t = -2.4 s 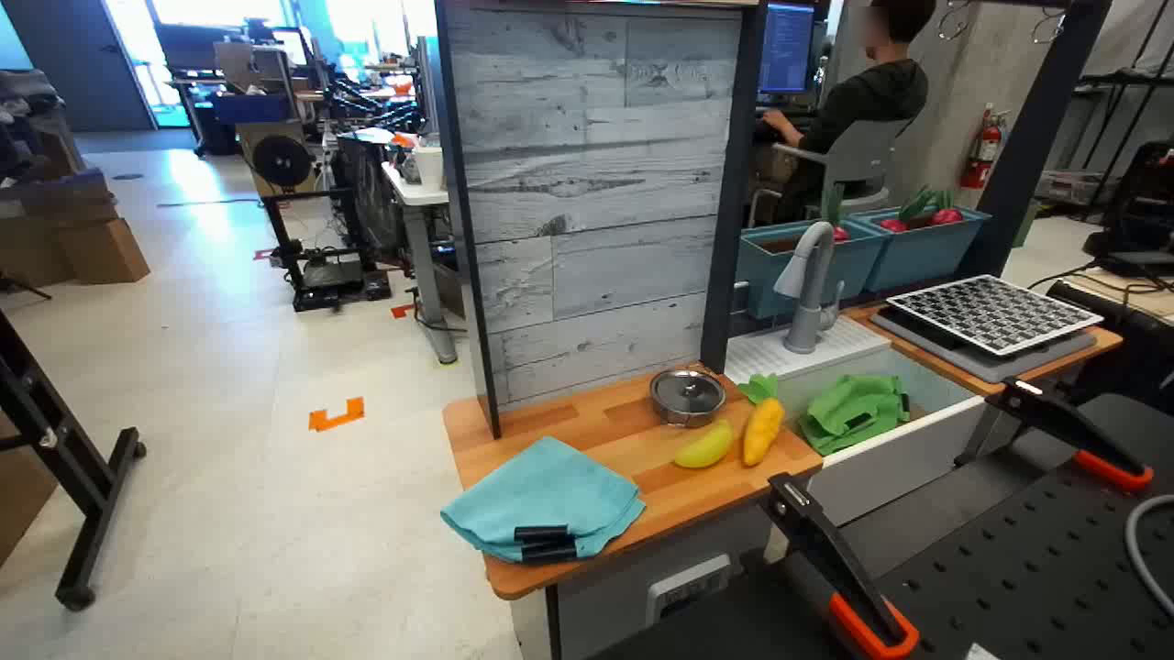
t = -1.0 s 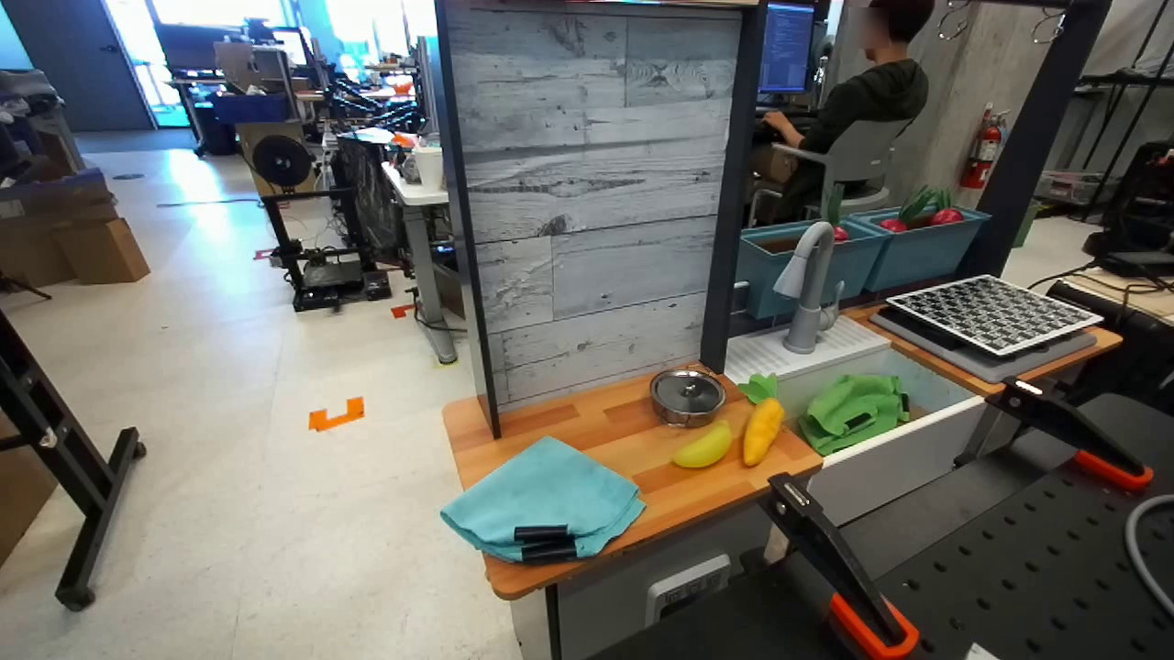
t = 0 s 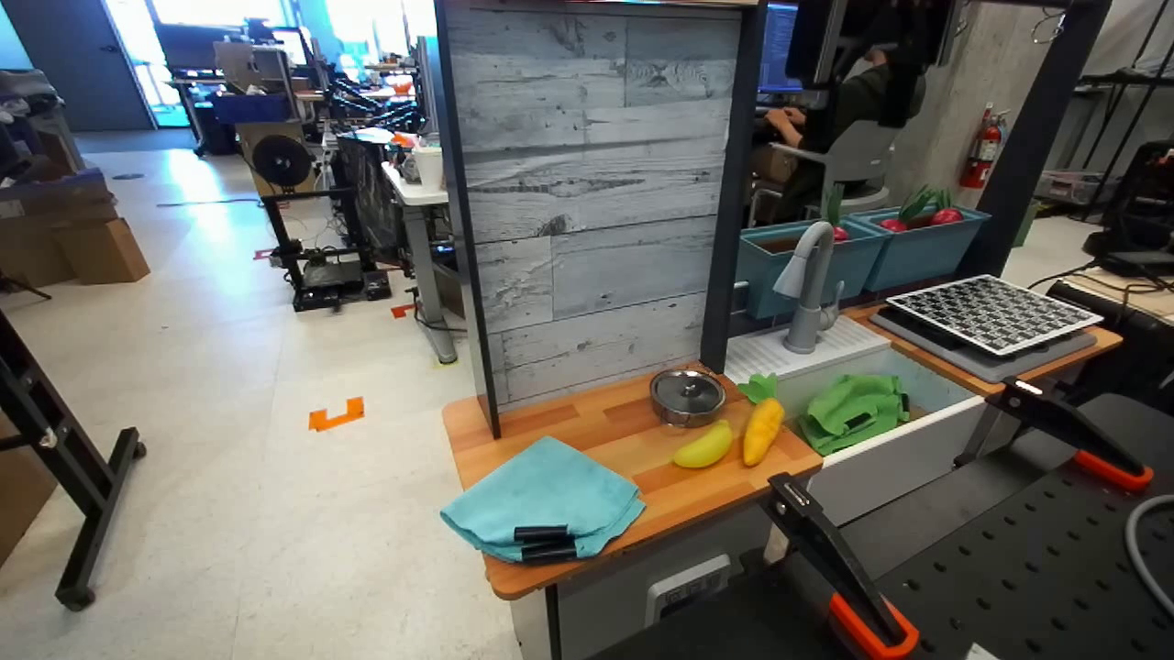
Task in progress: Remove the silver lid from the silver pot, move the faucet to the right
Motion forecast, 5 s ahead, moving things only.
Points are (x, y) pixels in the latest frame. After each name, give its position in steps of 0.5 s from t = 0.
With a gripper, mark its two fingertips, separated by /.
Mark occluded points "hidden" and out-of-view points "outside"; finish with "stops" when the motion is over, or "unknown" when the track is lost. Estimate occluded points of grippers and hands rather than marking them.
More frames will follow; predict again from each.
silver pot lid: (686, 391) (686, 391) (686, 391) (686, 391) (686, 391) (686, 391) (686, 391) (685, 390) (682, 389) (671, 390) (650, 394)
gripper: (890, 125)/(821, 141) (810, 241)/(747, 258) (770, 314)/(707, 328) (741, 348)/(680, 359) (729, 366)/(668, 375) (713, 375)/(665, 382) (692, 380)/(678, 382) (691, 381)/(680, 383) (689, 379)/(677, 381) (674, 378)/(662, 380) (657, 376)/(646, 380)

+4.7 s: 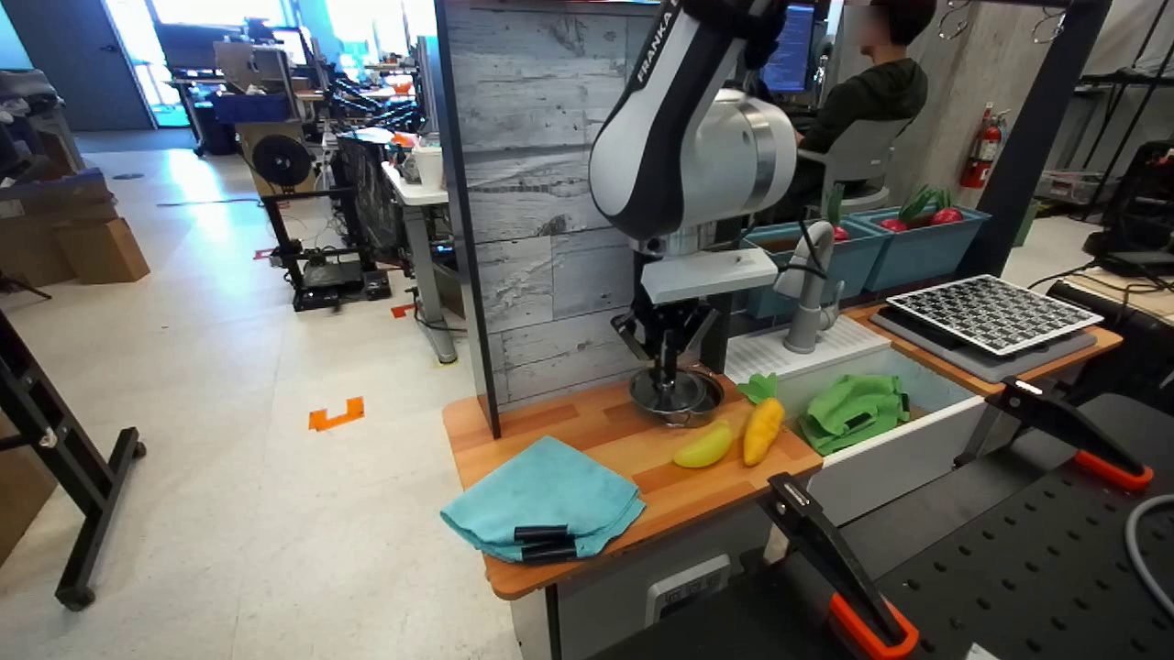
silver pot lid: (666, 391) (642, 396) (616, 407) (608, 414) (614, 426) stops
gripper: (669, 376)/(657, 379) (646, 379)/(634, 383) (616, 392)/(605, 397) (608, 398)/(596, 403) (615, 407)/(604, 413) (622, 414)/(599, 424) (639, 403)/(587, 429) (656, 390)/(602, 420) (695, 370)/(643, 402) (740, 336)/(684, 363) (809, 313)/(745, 322)

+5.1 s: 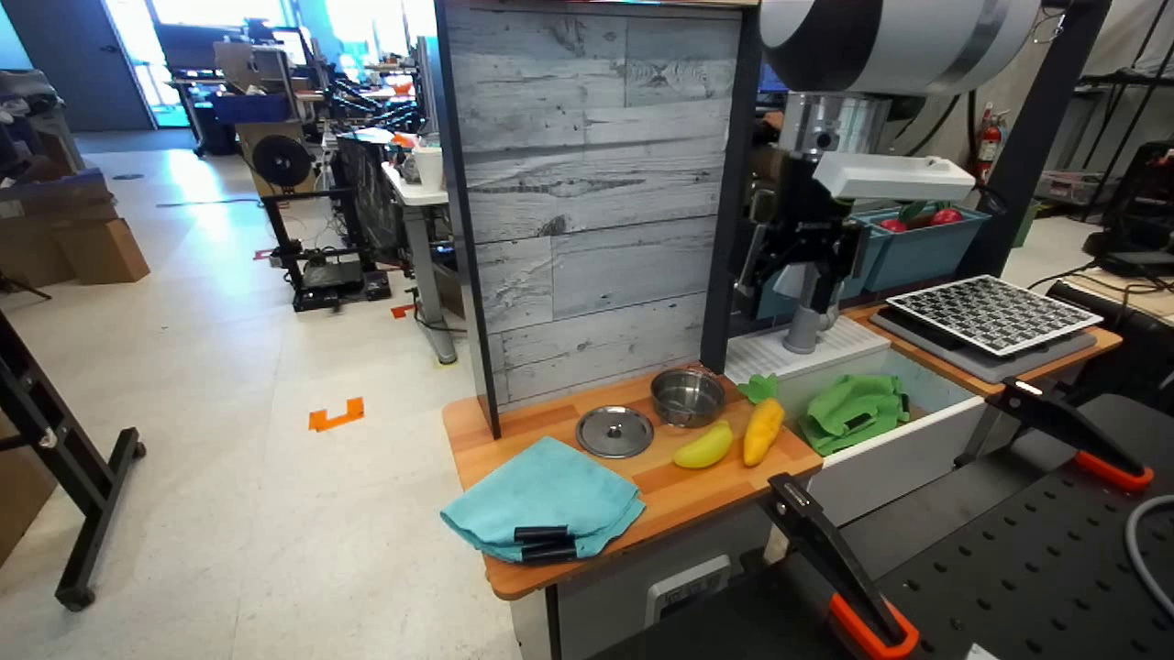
gripper: (816, 310)/(752, 316) (851, 293)/(784, 283) (864, 272)/(795, 256) (880, 261)/(809, 242) (852, 264)/(785, 244) (834, 267)/(770, 247) (825, 277)/(776, 263) (809, 278)/(787, 272) (813, 280)/(791, 275) (825, 282)/(802, 277) (832, 283)/(810, 278)

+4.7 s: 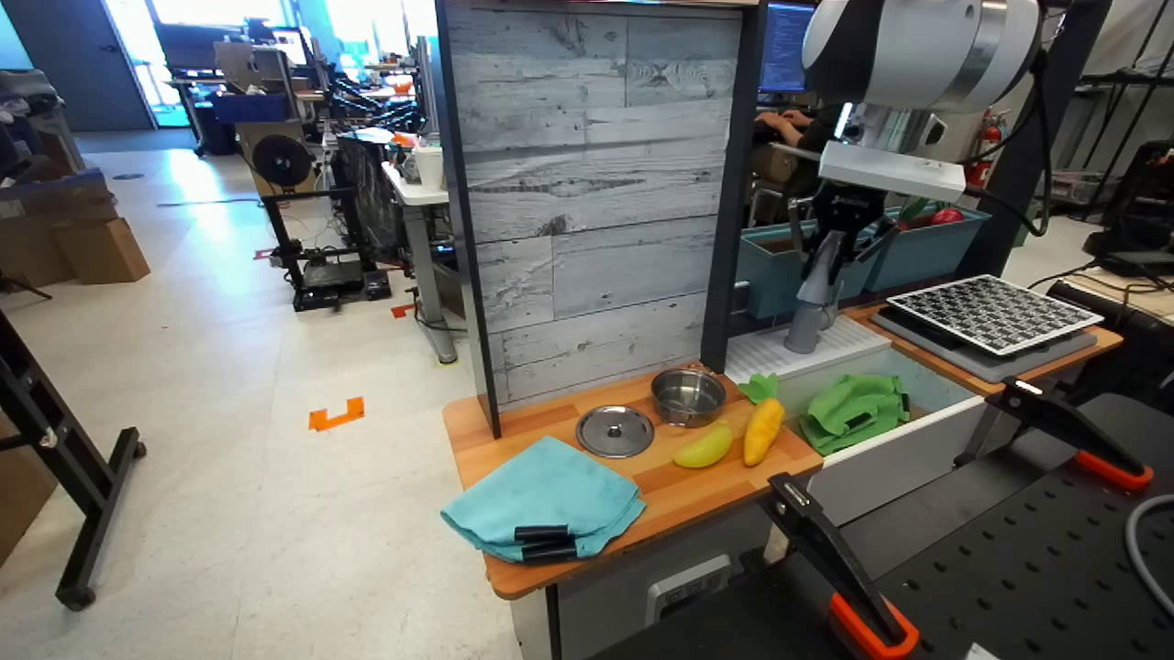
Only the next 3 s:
gripper: (829, 282)/(806, 278) (835, 283)/(813, 278) (837, 284)/(815, 278) (877, 295)/(838, 285) (909, 299)/(842, 281) (905, 299)/(839, 284) (900, 275)/(832, 264)

